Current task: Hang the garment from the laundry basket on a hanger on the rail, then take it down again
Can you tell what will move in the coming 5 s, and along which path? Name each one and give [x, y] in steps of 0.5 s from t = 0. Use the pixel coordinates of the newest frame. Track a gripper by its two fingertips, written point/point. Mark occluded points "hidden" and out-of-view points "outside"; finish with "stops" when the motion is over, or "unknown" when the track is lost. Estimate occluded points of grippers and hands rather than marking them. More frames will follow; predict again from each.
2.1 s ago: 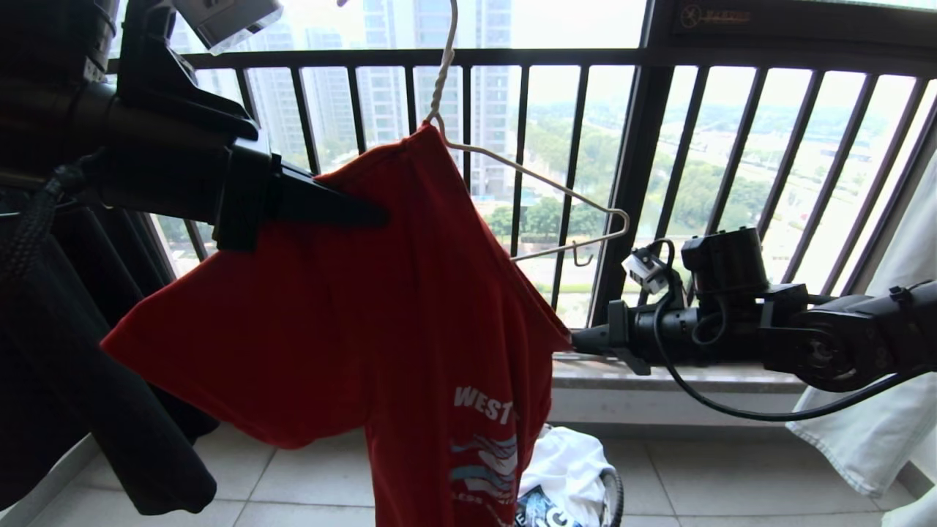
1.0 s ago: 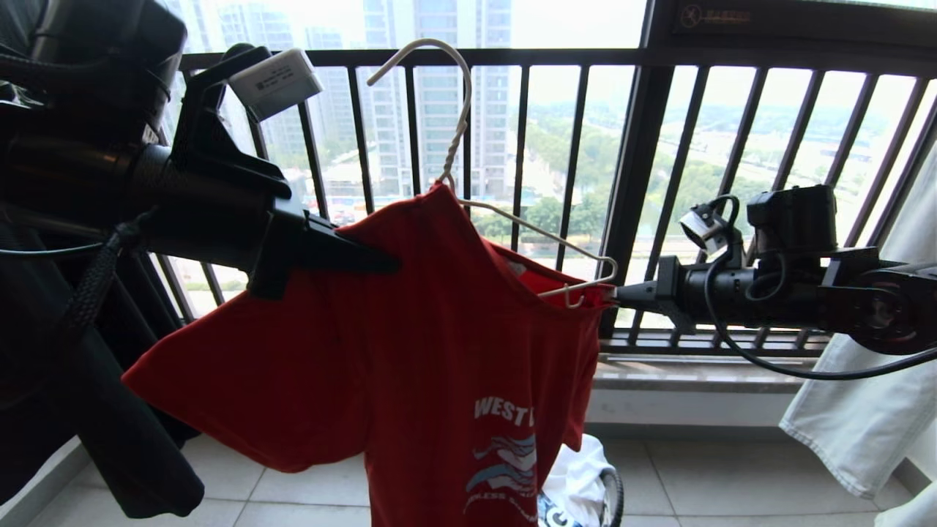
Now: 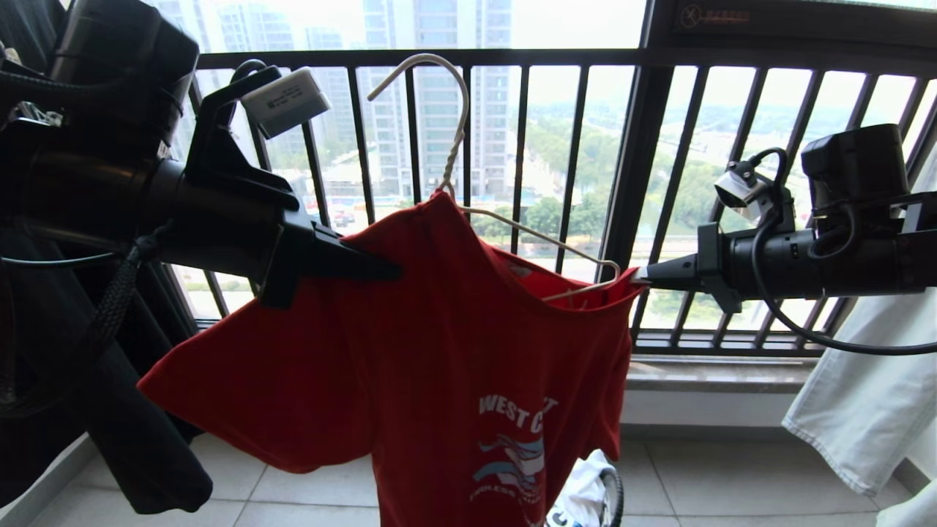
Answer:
red printed T-shirt: [408, 359] [410, 357] [411, 356] [413, 360] [420, 364] [443, 373] [494, 371] [521, 363] [531, 358] [540, 359] [547, 362]
white wire hanger: [444, 218] [446, 213] [449, 209] [454, 215] [455, 226] [462, 251] [480, 255] [502, 245] [514, 255] [523, 252] [532, 245]
robot's left gripper: [396, 263]/[399, 266] [401, 284]/[404, 288] [404, 256]/[408, 259] [409, 263]/[412, 267] [411, 265]/[414, 270] [418, 290]/[421, 295] [443, 294]/[447, 298] [468, 286]/[472, 289] [482, 295]/[486, 299] [505, 286]/[509, 290] [502, 282]/[506, 285]
robot's right gripper: [634, 282]/[635, 283] [636, 272]/[637, 273] [624, 286]/[625, 287] [628, 283]/[628, 284] [645, 266]/[646, 267] [655, 250]/[655, 251] [649, 212]/[649, 213] [609, 180]/[610, 181] [564, 189]/[565, 190] [528, 207]/[530, 207] [525, 214]/[527, 214]

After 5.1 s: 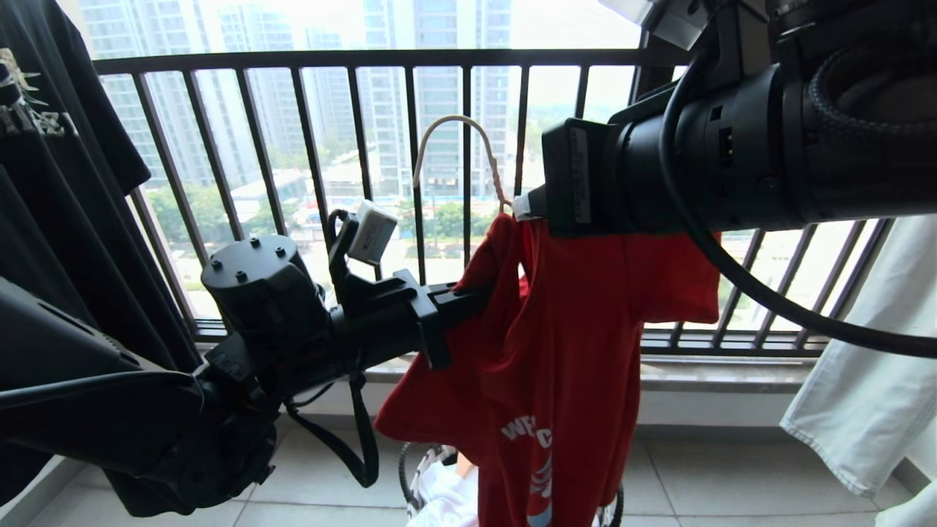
red printed T-shirt: [549, 363] [550, 364] [550, 365] [549, 349] [546, 322] [541, 335] [542, 364] [554, 393] [564, 411] stops
white wire hanger: [534, 243] [535, 234] [536, 225] [533, 212] [528, 197] [530, 214] [534, 245] [536, 280] [534, 303] [534, 299] [531, 293]
robot's left gripper: [501, 279]/[505, 282] [501, 276]/[505, 279] [500, 269]/[504, 271] [493, 259]/[497, 262] [478, 241]/[482, 243] [476, 254]/[480, 255] [484, 293]/[487, 296] [472, 330]/[472, 334] [468, 360]/[468, 364] [458, 355]/[457, 361] [445, 345]/[443, 351]
robot's right gripper: [520, 218]/[522, 218] [500, 246]/[502, 245] [477, 263]/[507, 254] [465, 276]/[546, 252] [543, 306]/[608, 278] [639, 256]/[641, 255] [687, 286]/[689, 285] [712, 314]/[714, 311] [699, 314]/[709, 280] [637, 320]/[661, 228] [596, 345]/[617, 230]

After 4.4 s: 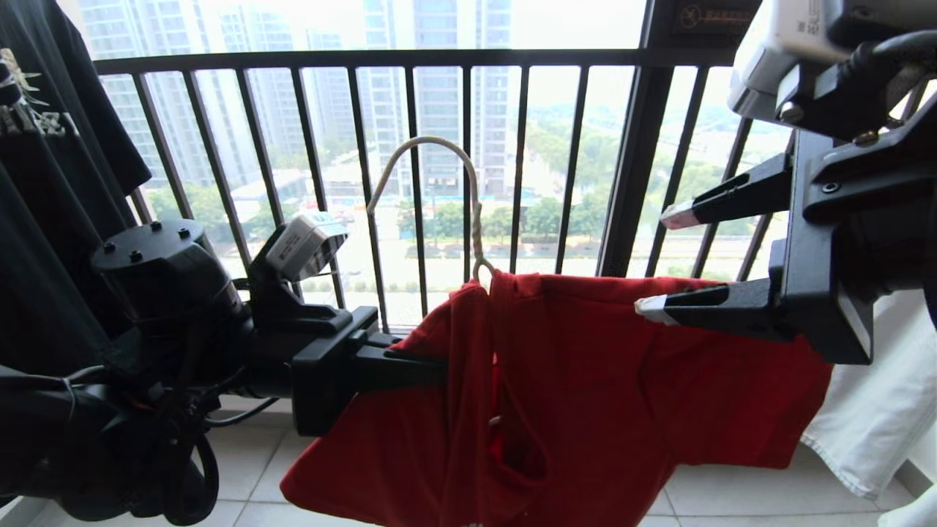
red printed T-shirt: [564, 413] [562, 412] [561, 411] [560, 410] [566, 413] [579, 414] [593, 415] [604, 411] [612, 400] [620, 390] [636, 377]
white wire hanger: [534, 300] [532, 294] [529, 289] [528, 285] [534, 287] [543, 289] [552, 290] [562, 284] [573, 268] [585, 253] [610, 232]
robot's left gripper: [461, 358]/[460, 363] [447, 347]/[446, 353] [440, 348]/[437, 355] [435, 347]/[433, 354] [435, 336]/[432, 342] [439, 301]/[438, 306] [440, 285]/[440, 289] [441, 274]/[438, 302] [433, 262]/[429, 300] [380, 209]/[375, 229] [356, 177]/[356, 178]
robot's right gripper: [648, 311]/[672, 228] [601, 337]/[623, 225] [597, 396]/[604, 261] [587, 421]/[589, 275] [572, 400]/[575, 309] [569, 355]/[570, 346] [570, 352]/[570, 344] [570, 352]/[570, 344] [590, 318]/[592, 310] [609, 298]/[610, 292] [608, 279]/[610, 274]

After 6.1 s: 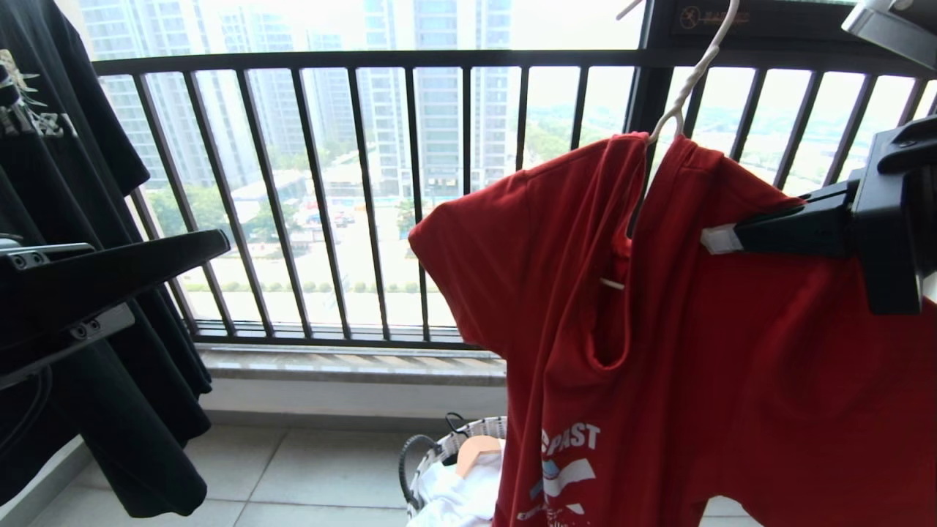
red printed T-shirt: [681, 348] [686, 335] [690, 330] [697, 328] [705, 323] [714, 319] [728, 319] [739, 333] [747, 361] [754, 367] [760, 368]
white wire hanger: [678, 181] [686, 164] [693, 160] [702, 156] [716, 150] [731, 147] [753, 148] [774, 171] [793, 219] [806, 230] [818, 233]
robot's left gripper: [215, 231]/[212, 231] [129, 167]/[127, 166] [280, 250]/[277, 251] [263, 237]/[259, 238] [145, 255]/[138, 256] [198, 235]/[194, 236] [357, 211]/[357, 210] [368, 240]/[369, 239] [406, 273]/[408, 273] [409, 276]/[411, 276] [410, 288]/[411, 289]
robot's right gripper: [713, 243]/[716, 239] [728, 231]/[731, 228] [736, 226]/[739, 222] [737, 217]/[741, 214] [753, 212]/[757, 209] [771, 213]/[774, 210] [800, 217]/[804, 214] [819, 246]/[823, 243] [849, 309]/[854, 306] [869, 310]/[874, 307] [885, 313]/[890, 310]

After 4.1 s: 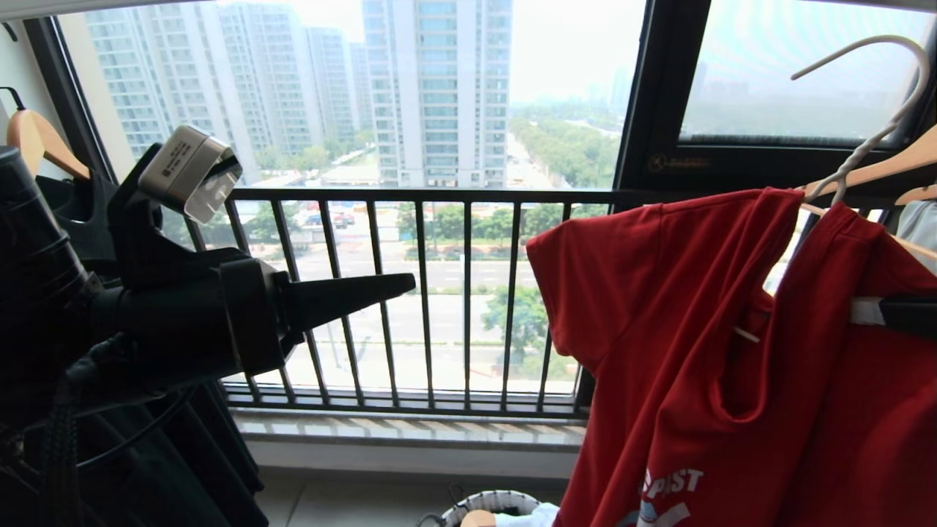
red printed T-shirt: [750, 369] [756, 366] [761, 369] [761, 364] [763, 356] [768, 354] [770, 353] [771, 353] [767, 351] stops
white wire hanger: [798, 231] [809, 230] [821, 234] [829, 228] [837, 217] [844, 213] [844, 211] [825, 209] [803, 205] [790, 204] [779, 209]
robot's left gripper: [409, 274]/[410, 274] [409, 276]/[411, 276] [410, 298]/[412, 299] [408, 314]/[410, 315] [405, 312]/[407, 313] [404, 311]/[406, 312] [400, 311]/[401, 312] [392, 305]/[394, 306] [389, 303]/[391, 304] stops
robot's right gripper: [859, 312]/[863, 309] [873, 311]/[878, 307] [888, 316]/[893, 313] [894, 310]/[899, 307] [899, 303]/[904, 300] [905, 299]/[911, 296] [894, 293]/[901, 291] [862, 276]/[869, 274] [835, 271]/[842, 270] [819, 253]/[825, 252] [802, 261]/[809, 260]

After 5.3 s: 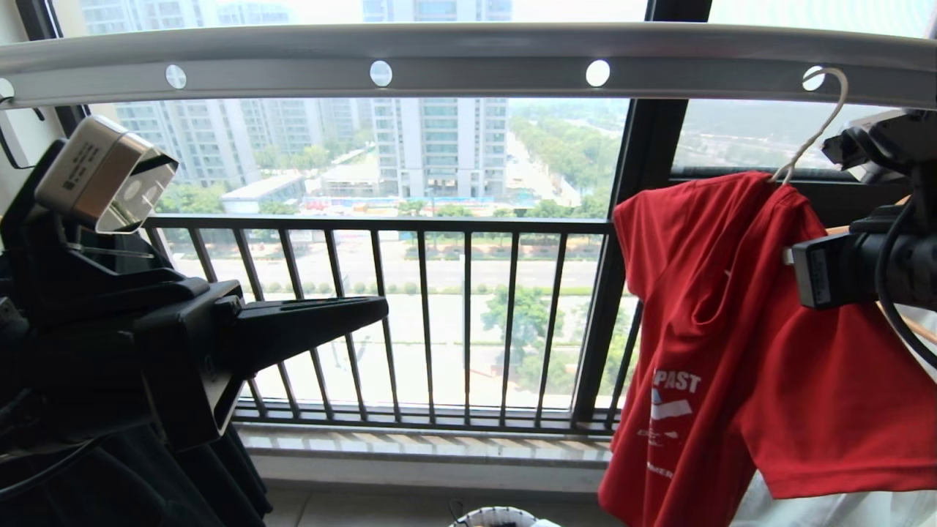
red printed T-shirt: [761, 353] [753, 357] [756, 359] [760, 357] [763, 359] [765, 359] [741, 359] [724, 360] stops
white wire hanger: [770, 212] [761, 221] [763, 224] [765, 222] [772, 223] [775, 224] [759, 223] [751, 224] [752, 224] [758, 223] [764, 224]
robot's left gripper: [382, 298]/[383, 299] [381, 297]/[383, 298] [381, 297]/[383, 298] [382, 299]/[383, 299] [383, 302]/[385, 303] [385, 303]/[386, 304] [385, 303]/[387, 304] [387, 307]/[388, 308] [381, 380]/[382, 383] outside outside
robot's right gripper: [796, 259]/[802, 258] [790, 264]/[796, 262] [776, 271]/[820, 258] [786, 289]/[876, 262] [850, 306]/outside outside outside outside outside outside outside

